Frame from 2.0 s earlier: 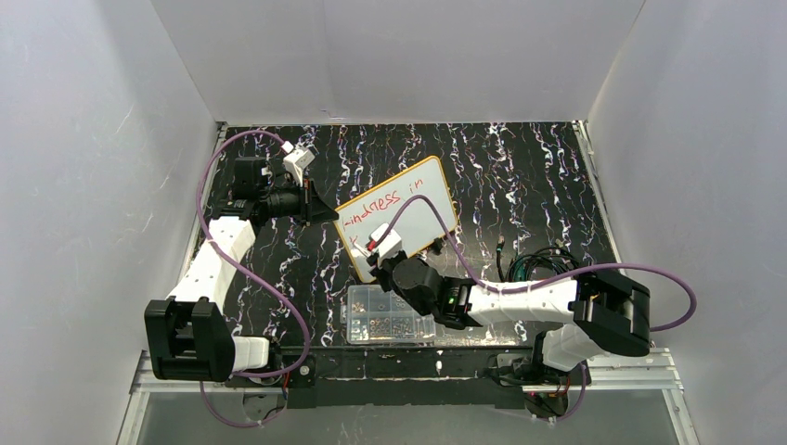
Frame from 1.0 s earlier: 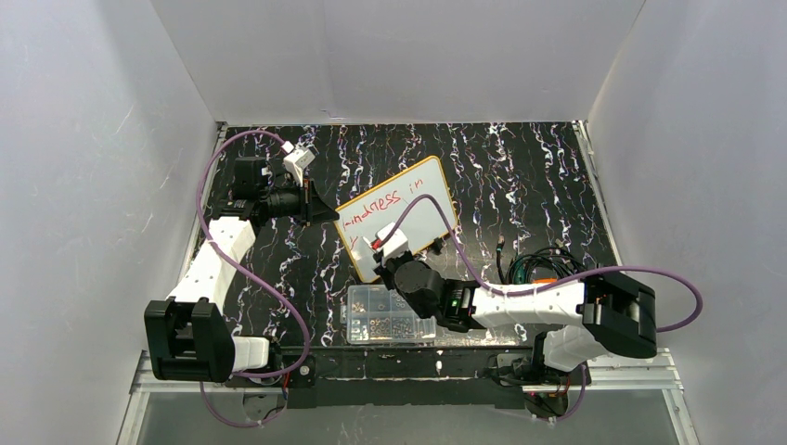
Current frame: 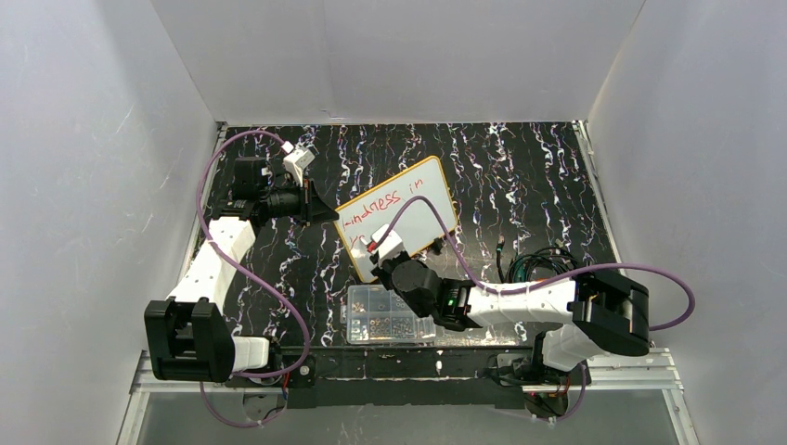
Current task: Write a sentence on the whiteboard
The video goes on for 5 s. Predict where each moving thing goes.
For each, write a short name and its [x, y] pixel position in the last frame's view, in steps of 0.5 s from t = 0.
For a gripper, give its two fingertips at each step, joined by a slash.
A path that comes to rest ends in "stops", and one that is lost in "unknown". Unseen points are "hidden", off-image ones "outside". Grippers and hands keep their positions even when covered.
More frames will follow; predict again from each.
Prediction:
white marker with red ink: [373, 254] [375, 258] [375, 256] [376, 255] [377, 254] [378, 253] [379, 252] [381, 249] [383, 246] stops
robot's right gripper: [374, 253]/[376, 251] [379, 255]/[381, 253] [378, 250]/[381, 248] [380, 248]/[382, 246] [381, 251]/[383, 249] [384, 249]/[386, 247] [382, 243]/[384, 241] [386, 249]/[389, 247] [389, 243]/[392, 242] stops

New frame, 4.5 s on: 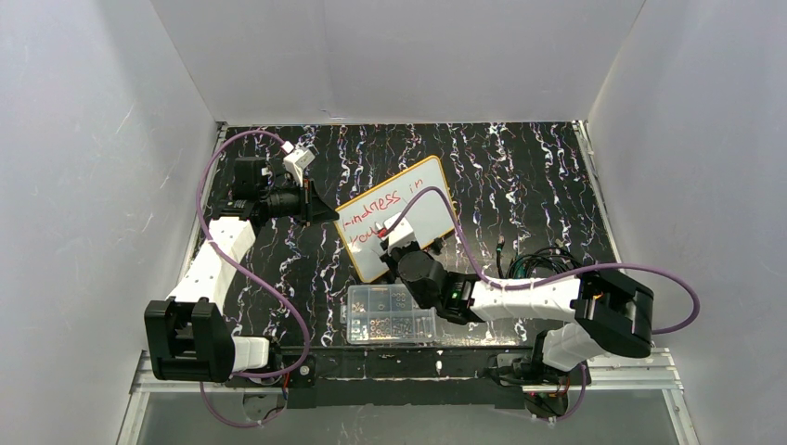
white marker with red ink: [385, 243] [387, 243] [390, 243] [392, 243] [391, 243] [391, 243] [392, 242] [396, 237] [409, 232] stops
robot's right gripper: [387, 239]/[389, 237] [387, 238]/[389, 237] [390, 243]/[393, 242] [392, 246]/[395, 244] [391, 241]/[393, 239] [393, 239]/[396, 238] [394, 239]/[397, 238] [391, 233]/[394, 232] [407, 230]/[410, 229] stops

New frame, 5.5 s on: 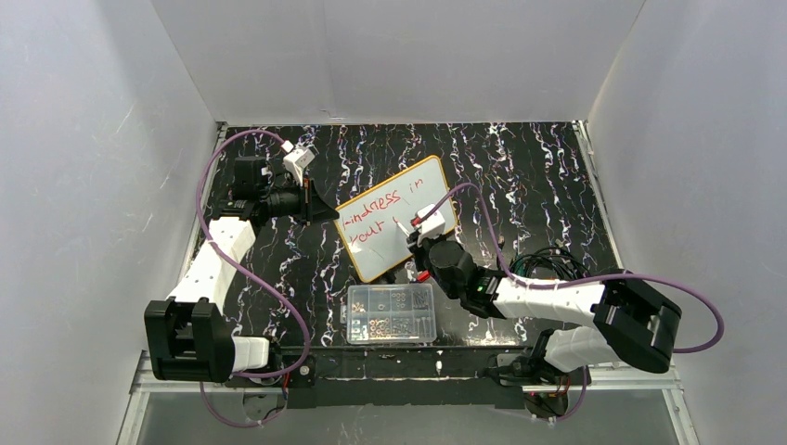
robot's right gripper: [410, 236]/[412, 235] [410, 231]/[413, 230] [409, 229]/[412, 227] [412, 233]/[415, 232] [413, 233]/[416, 232] [415, 229]/[417, 228] [417, 224]/[420, 223] [424, 224]/[426, 222] [417, 228]/[420, 227] stops

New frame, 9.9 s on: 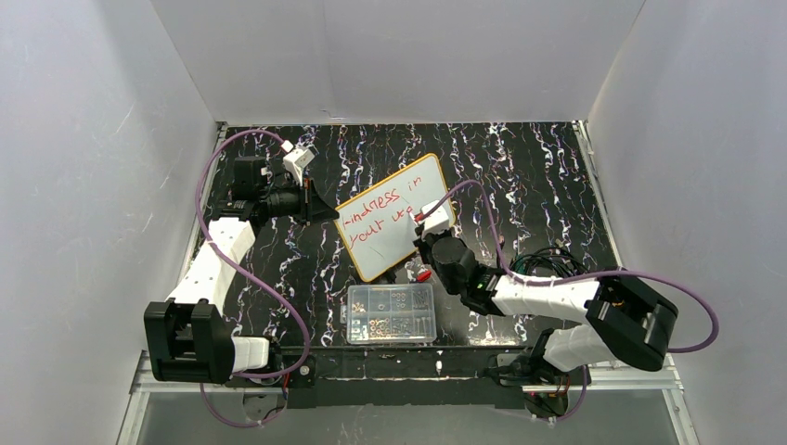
white marker with red ink: [419, 229] [421, 228] [420, 226] [419, 224] [422, 224] [423, 225] [422, 225] [422, 223] [422, 222] [429, 217] [433, 215]
robot's right gripper: [419, 228]/[421, 227] [424, 223]/[426, 222] [422, 220]/[425, 219] [422, 220]/[424, 219] [424, 222]/[426, 221] [424, 225]/[426, 224] [424, 222]/[426, 221] [425, 219]/[427, 218] [425, 219]/[428, 218] [427, 215]/[430, 214] [434, 211]/[436, 210]

